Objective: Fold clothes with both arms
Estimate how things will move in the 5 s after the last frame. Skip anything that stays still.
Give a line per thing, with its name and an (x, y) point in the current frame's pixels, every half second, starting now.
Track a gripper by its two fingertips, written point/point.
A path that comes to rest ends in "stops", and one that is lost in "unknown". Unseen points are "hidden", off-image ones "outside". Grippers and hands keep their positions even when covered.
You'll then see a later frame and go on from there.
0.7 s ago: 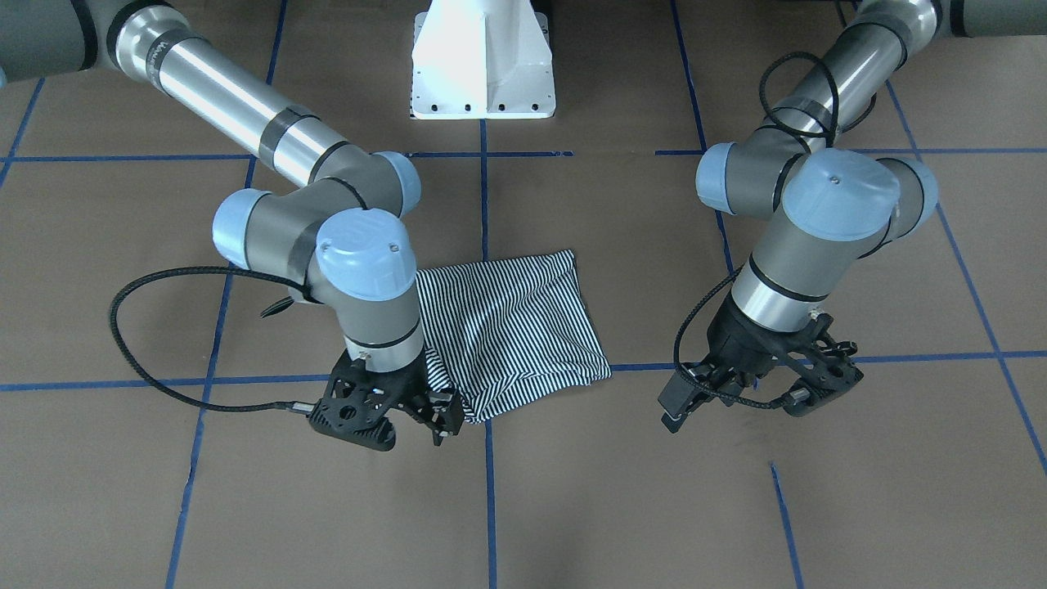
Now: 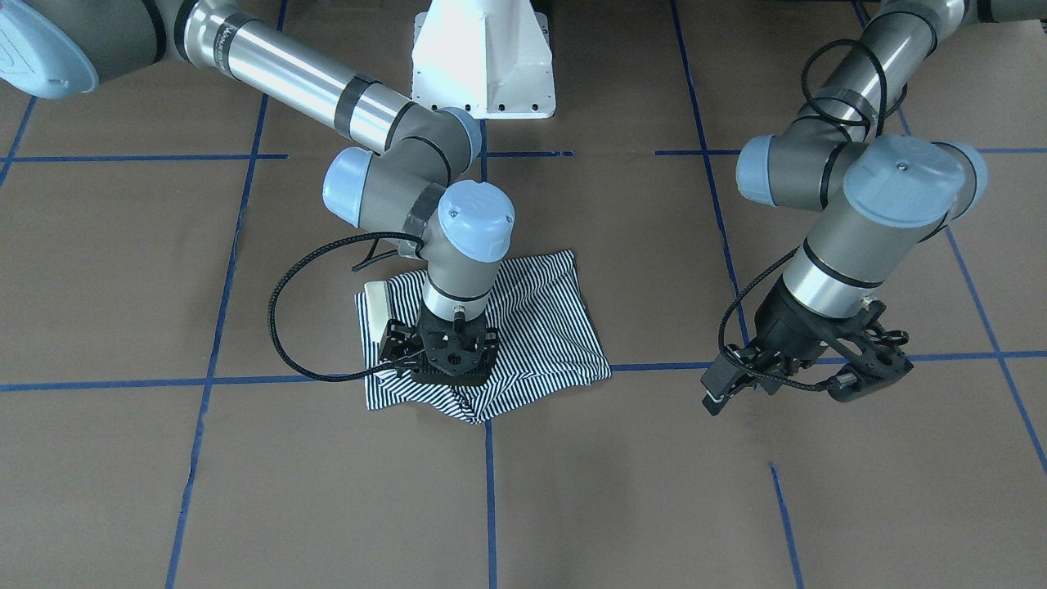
robot's left gripper: (763, 391)/(710, 408) (765, 388)/(713, 405) (762, 386)/(709, 403) (787, 384)/(732, 397) (1000, 374)/(927, 370) outside outside outside outside outside outside
robot's right gripper: (464, 378)/(403, 375) (439, 383)/(378, 384) (374, 423)/(308, 429) (288, 457)/(210, 470) (69, 408)/outside outside outside outside outside outside outside

